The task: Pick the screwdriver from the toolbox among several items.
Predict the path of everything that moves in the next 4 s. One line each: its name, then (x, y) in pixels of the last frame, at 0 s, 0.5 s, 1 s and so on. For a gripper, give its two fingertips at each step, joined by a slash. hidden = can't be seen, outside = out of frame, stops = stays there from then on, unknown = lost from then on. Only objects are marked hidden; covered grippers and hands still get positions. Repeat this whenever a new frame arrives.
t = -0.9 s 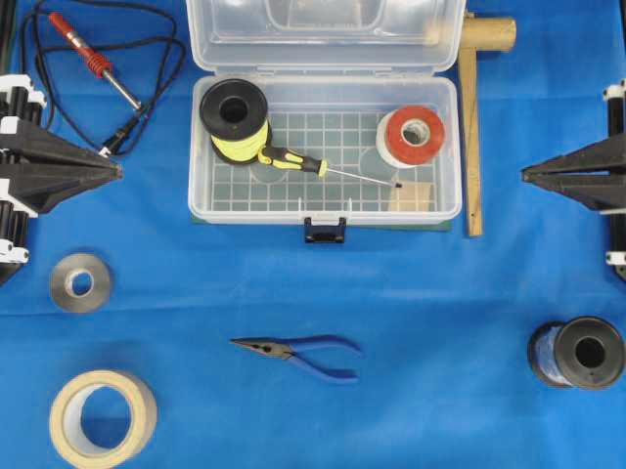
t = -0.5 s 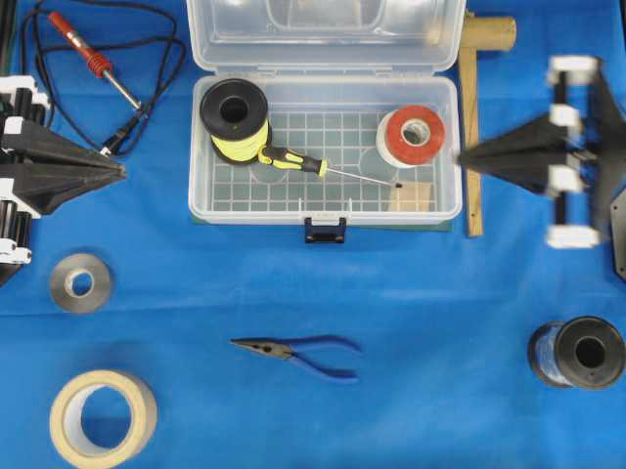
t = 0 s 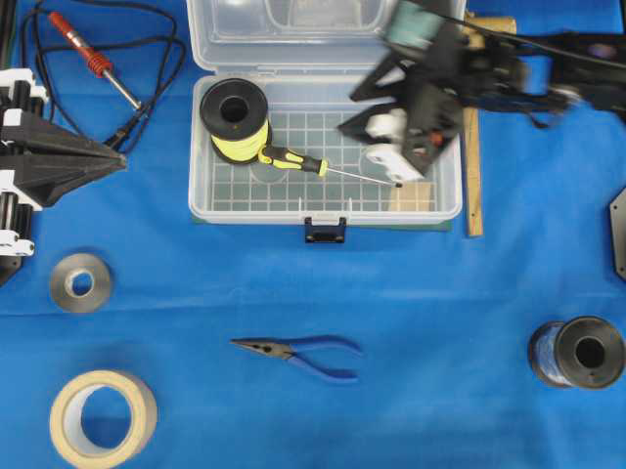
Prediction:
yellow and black screwdriver: (329, 168) (329, 168) (331, 175) (332, 182) (324, 233) (311, 314) (309, 328) stops
robot's left gripper: (116, 160)/(116, 167) (114, 152)/(113, 159) (111, 146)/(111, 153) (111, 142)/(111, 149) (111, 128)/(111, 135) (112, 111)/(112, 117) (113, 114)/(113, 120) (96, 116)/(96, 123) (96, 121)/(97, 128)
robot's right gripper: (341, 132)/(361, 94) (287, 163)/(316, 124) (298, 180)/(310, 162) (311, 157)/(323, 137) (290, 281)/(300, 257) (276, 334)/(284, 313) (279, 336)/(290, 306) (313, 300)/(333, 239) (455, 250)/(462, 181)

